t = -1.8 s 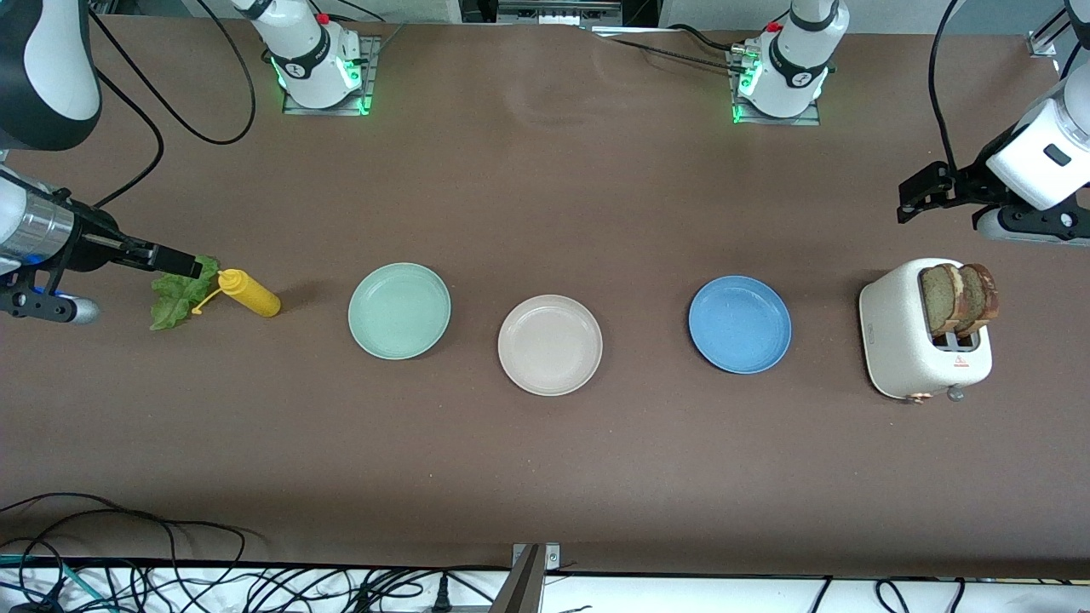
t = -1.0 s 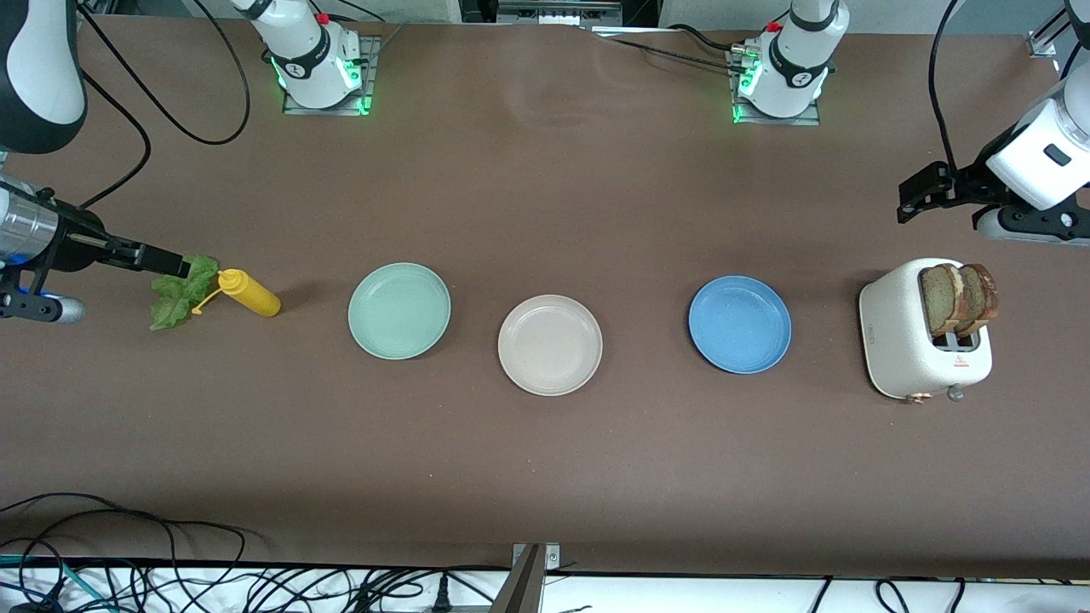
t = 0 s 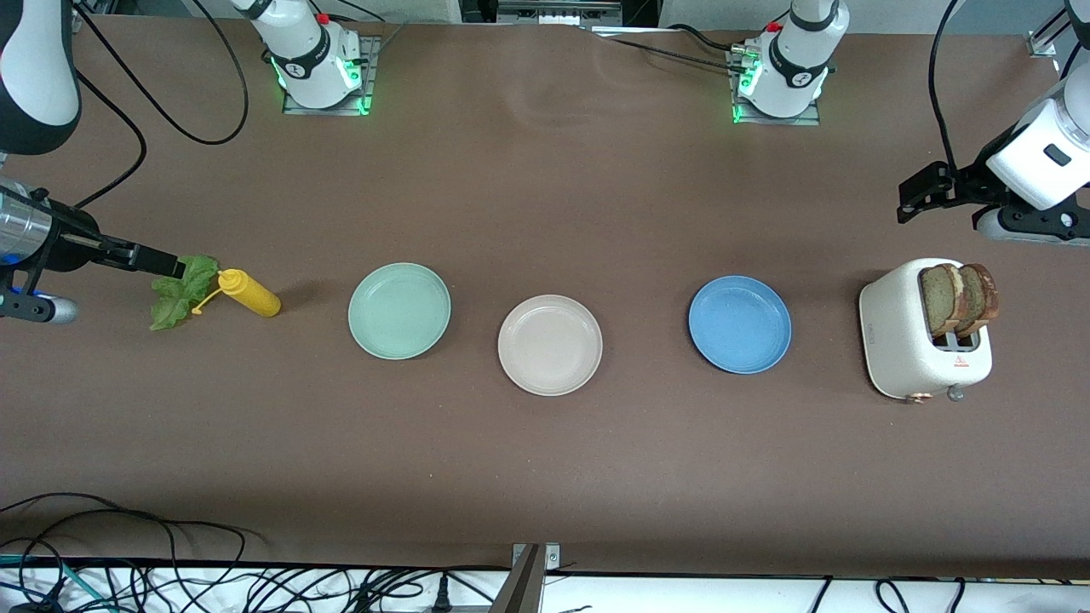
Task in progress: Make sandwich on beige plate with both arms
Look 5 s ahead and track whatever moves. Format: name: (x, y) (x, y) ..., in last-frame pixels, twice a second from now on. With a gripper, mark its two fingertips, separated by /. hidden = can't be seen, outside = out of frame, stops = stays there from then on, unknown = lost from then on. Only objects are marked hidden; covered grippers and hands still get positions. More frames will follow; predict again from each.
robot's left gripper: (900, 217)/(968, 224) (900, 217)/(968, 224) (900, 217)/(968, 224) (900, 217)/(968, 224) (900, 217)/(968, 224) (900, 217)/(968, 224) (900, 217)/(968, 224) (900, 217)/(968, 224) (901, 219)/(969, 224) (932, 259)/(999, 259) (946, 288)/(1007, 294)

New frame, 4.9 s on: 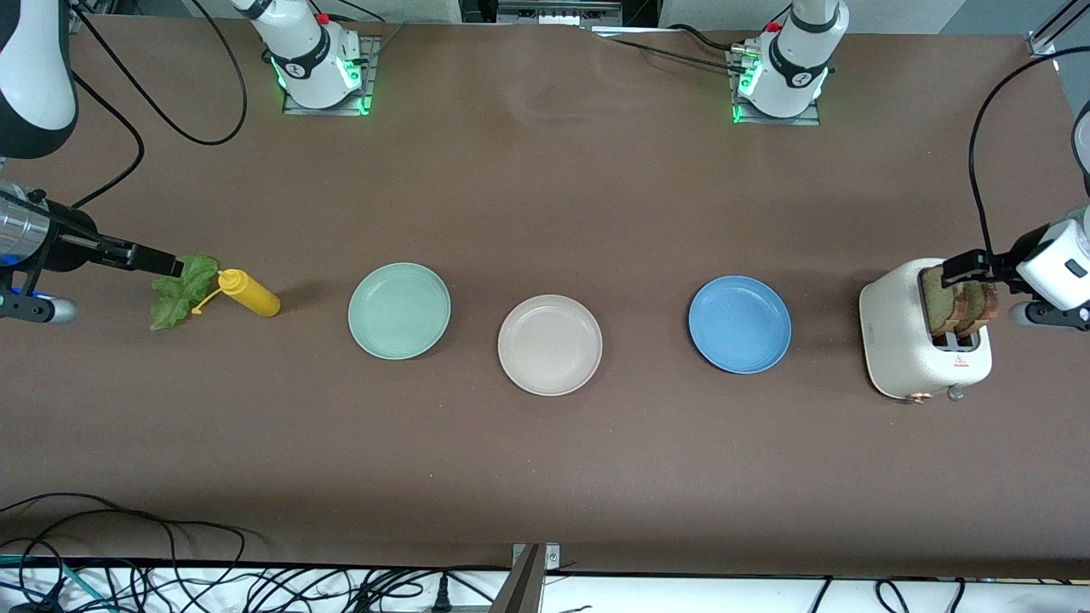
bread slice: (933, 301) (933, 301) (933, 301) (934, 300) (939, 283) (907, 270) (824, 276) (726, 292) (644, 306) (573, 320) (552, 323)
robot's left gripper: (943, 283)/(1006, 287) (924, 300)/(981, 305) (921, 303)/(957, 305) (943, 300)/(951, 300) (964, 278)/(970, 279) (935, 266)/(941, 267) (842, 258)/(848, 259) (734, 278)/(738, 279) (640, 317)/(644, 318) (576, 319)/(580, 321) (555, 320)/(558, 322)

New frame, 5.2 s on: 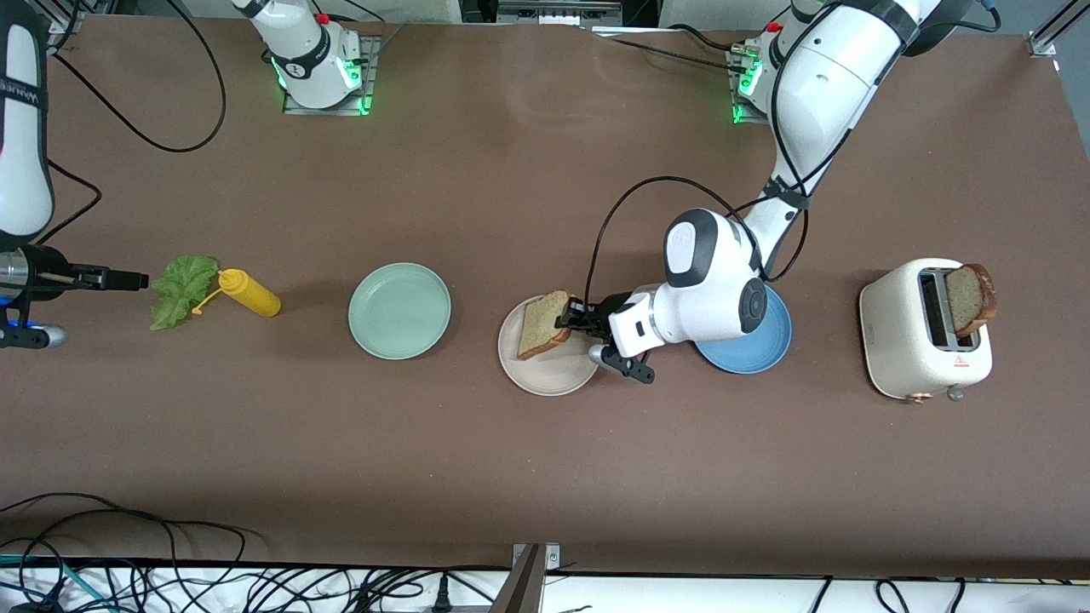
bread slice: (545, 324) (547, 331) (554, 337) stops
green lettuce leaf: (182, 291) (182, 291) (182, 291) (180, 289) (178, 287) (177, 285) (156, 298) (131, 312) (181, 305) (272, 310) (383, 354)
robot's left gripper: (556, 323)/(559, 325) (549, 320)/(565, 330) (554, 322)/(585, 346) (579, 328)/(611, 354) (651, 315)/(689, 343) (712, 294)/(763, 318) (822, 289)/(884, 306) (865, 242)/(930, 250) (882, 211)/(950, 217) stops
robot's right gripper: (90, 275)/(144, 281) (109, 287)/(158, 288) (125, 286)/(170, 282) (139, 290)/(181, 283) (154, 286)/(187, 279) (172, 279)/(175, 279) (150, 291)/(152, 291) (124, 306)/(126, 306) (172, 297)/(174, 297) (263, 300)/(264, 301) (374, 344)/(375, 346)

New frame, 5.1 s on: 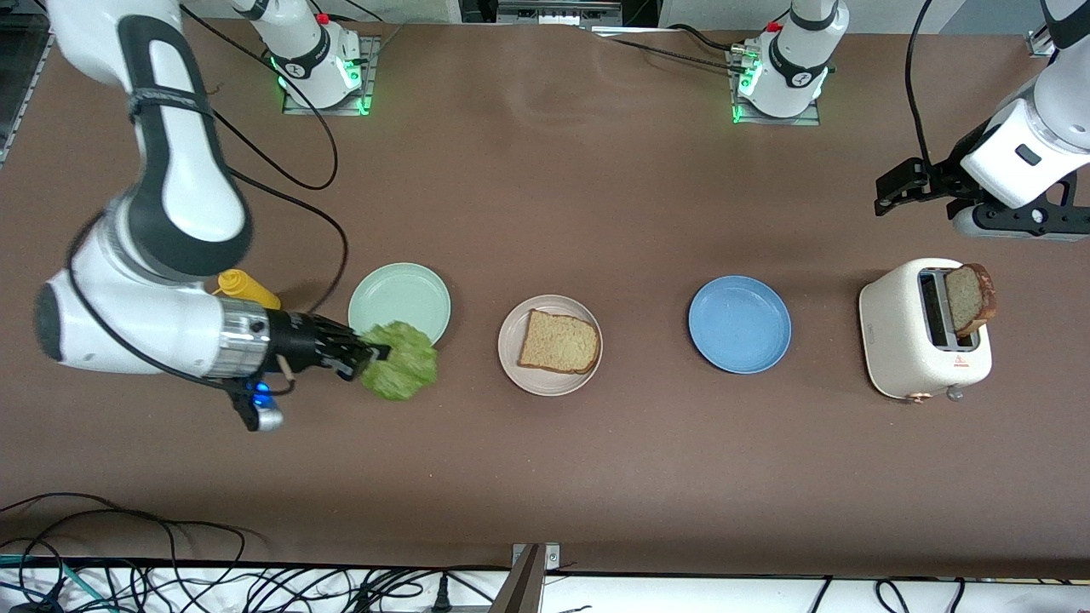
green lettuce leaf: (395, 359) (490, 386) (543, 372) (559, 349) (565, 335) (550, 330) (546, 325) (548, 325) (551, 328) stops
robot's right gripper: (385, 350)/(387, 352) (481, 377)/(482, 379) (534, 361)/(535, 362) (555, 332)/(556, 334) (558, 322)/(564, 329) (535, 327)/(558, 357) (533, 328)/(557, 363) (541, 328)/(565, 363) (544, 339)/(566, 374) (553, 346)/(575, 379) (553, 354)/(576, 384)

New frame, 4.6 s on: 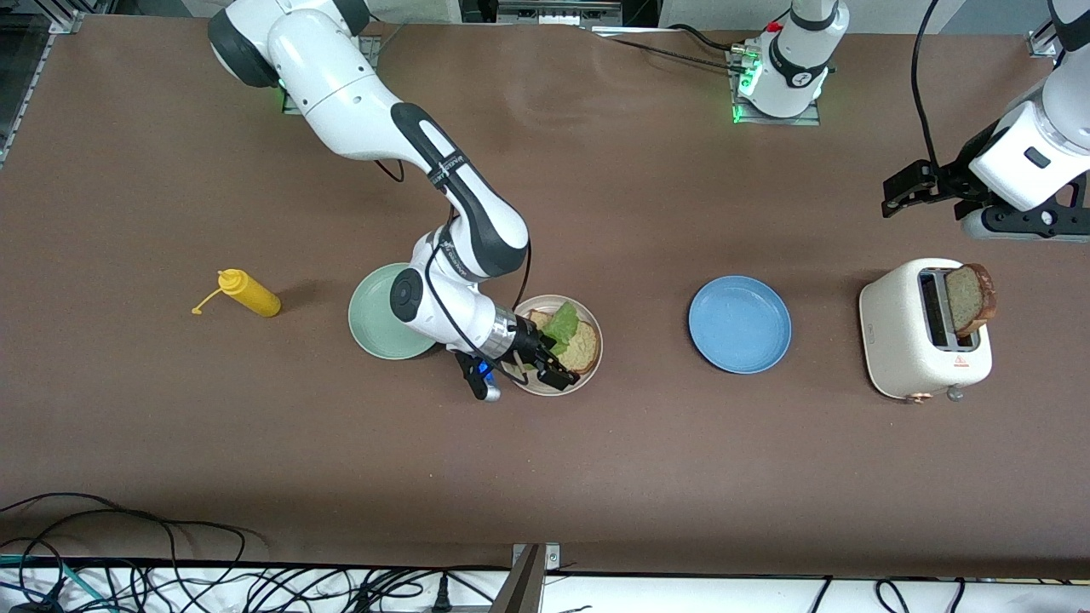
green lettuce leaf: (557, 329) (557, 329) (557, 328) (558, 328) (558, 327) (558, 327) (554, 329) (544, 330) (531, 329) stops
robot's right gripper: (553, 346)/(575, 379) (554, 354)/(577, 384) (553, 355)/(577, 383) (556, 352)/(581, 379) (561, 353)/(585, 379) (561, 354)/(585, 381) (556, 354)/(581, 384) (549, 349)/(573, 384) (520, 346)/(545, 384) (412, 333)/(448, 367) (279, 309)/(332, 325)

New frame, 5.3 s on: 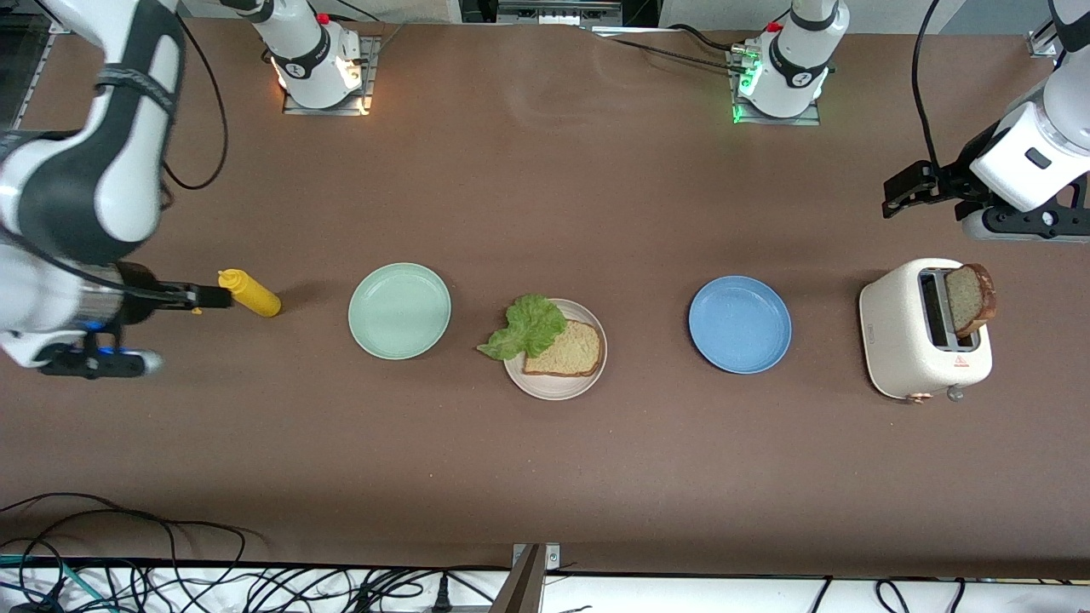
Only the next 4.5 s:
yellow mustard bottle: (249, 293) (249, 293) (249, 293) (249, 293) (249, 293) (249, 293) (249, 293) (253, 302) (258, 314) (263, 325)
robot's right gripper: (172, 297)/(231, 299) (91, 264)/(142, 251) (105, 270)/(141, 240) (159, 276)/(181, 236) (176, 285)/(197, 242) (216, 292)/(231, 250) (235, 305)/(251, 263) (249, 309)/(261, 276) (256, 311)/(261, 297) (268, 327)/(269, 322)

